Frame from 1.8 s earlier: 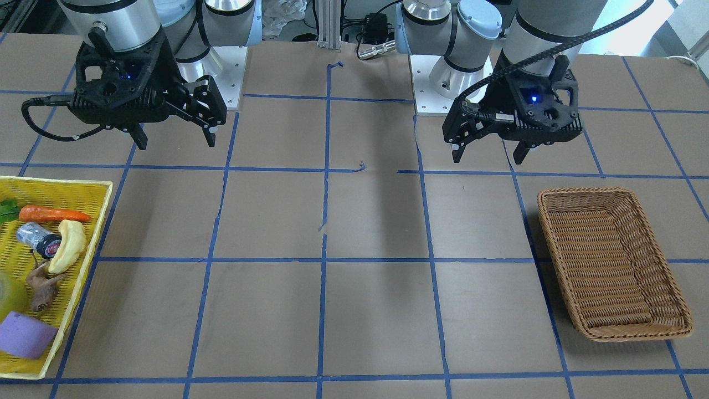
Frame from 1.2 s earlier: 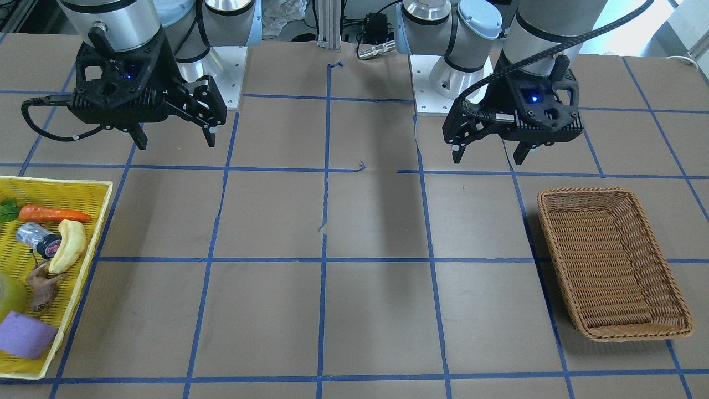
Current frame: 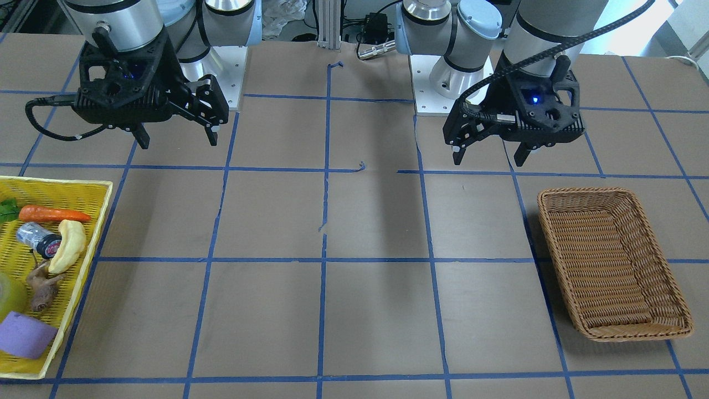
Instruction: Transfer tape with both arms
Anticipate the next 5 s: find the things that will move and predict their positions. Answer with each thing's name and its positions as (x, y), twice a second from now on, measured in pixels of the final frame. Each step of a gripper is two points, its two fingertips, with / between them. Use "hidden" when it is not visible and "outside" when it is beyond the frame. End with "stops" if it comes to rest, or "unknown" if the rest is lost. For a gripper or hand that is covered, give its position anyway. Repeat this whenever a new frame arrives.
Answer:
yellow tape roll: (2, 297) (2, 297) (2, 297) (2, 297) (2, 297) (2, 297) (1, 288) (7, 277) (139, 279) (259, 283) (286, 295)
robot's right gripper: (213, 141)/(150, 144) (212, 142)/(150, 144) (165, 162)/(102, 168) (61, 229)/(2, 250) (14, 267)/outside (15, 275)/outside (9, 283)/outside (12, 253)/outside (143, 253)/(130, 258) (295, 269)/(284, 269) (345, 303)/(334, 304)

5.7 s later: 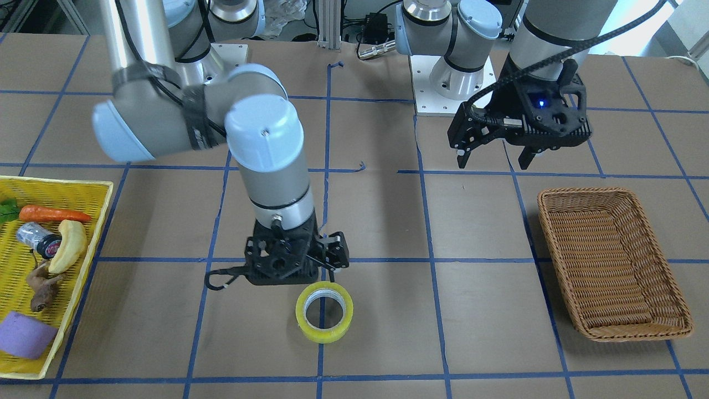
yellow tape roll: (325, 311) (325, 311) (325, 311) (325, 311) (325, 312) (326, 314) (328, 316) (365, 318) (473, 309) (576, 266) (595, 270)
robot's left gripper: (517, 167)/(461, 167) (481, 217)/(428, 215) (407, 276)/(358, 275) (367, 299)/(322, 298) (362, 306)/(318, 304) (361, 314)/(321, 312) (352, 316)/(333, 315) (378, 319)/(368, 319) (506, 308)/(495, 309) (609, 259)/(600, 260) (647, 262)/(638, 261)
robot's right gripper: (328, 275)/(277, 277) (225, 170)/(163, 173) (196, 149)/(144, 150) (174, 165)/(110, 164) stops

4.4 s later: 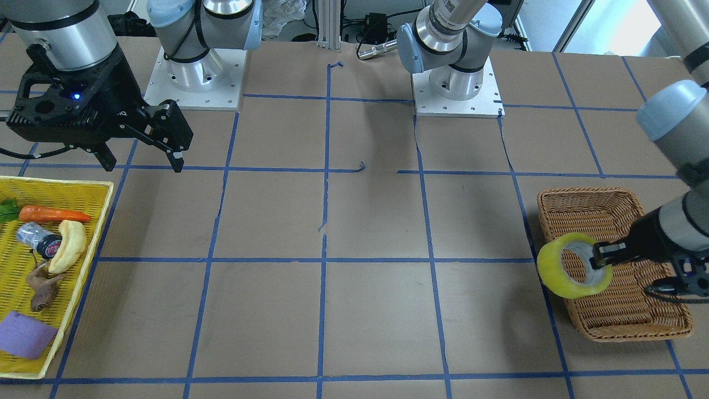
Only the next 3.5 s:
yellow tape roll: (574, 266) (593, 269) (611, 273) stops
robot's left gripper: (600, 263)/(591, 264) (647, 260)/(638, 259) (635, 275)/(627, 274) (651, 277)/(616, 272) (596, 265)/(547, 257) (500, 224)/(449, 220) (519, 168)/(463, 166) (515, 153)/(458, 148)

